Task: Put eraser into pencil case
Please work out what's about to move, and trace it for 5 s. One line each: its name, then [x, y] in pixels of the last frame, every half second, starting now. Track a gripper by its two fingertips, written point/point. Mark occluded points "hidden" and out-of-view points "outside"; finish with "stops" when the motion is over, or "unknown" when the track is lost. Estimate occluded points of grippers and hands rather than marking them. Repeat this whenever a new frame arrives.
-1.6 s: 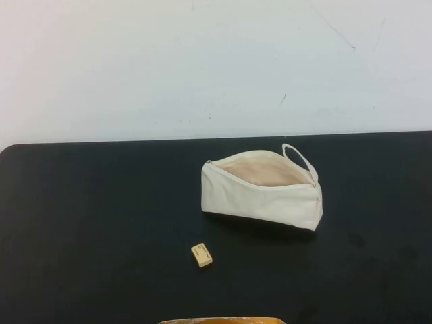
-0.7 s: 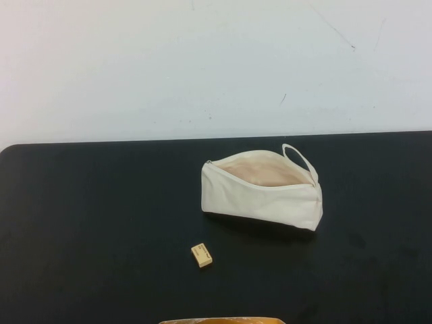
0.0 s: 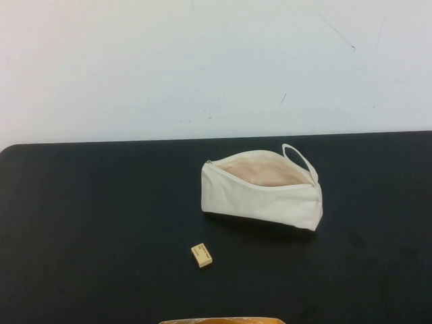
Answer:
robot's left gripper: outside outside outside [23, 231]/[23, 231] [165, 219]/[166, 219] [197, 239]/[221, 264] [203, 247]/[218, 263] [198, 256]/[210, 269] [245, 148]/[261, 157] [246, 128]/[279, 142] [229, 35]/[231, 37]

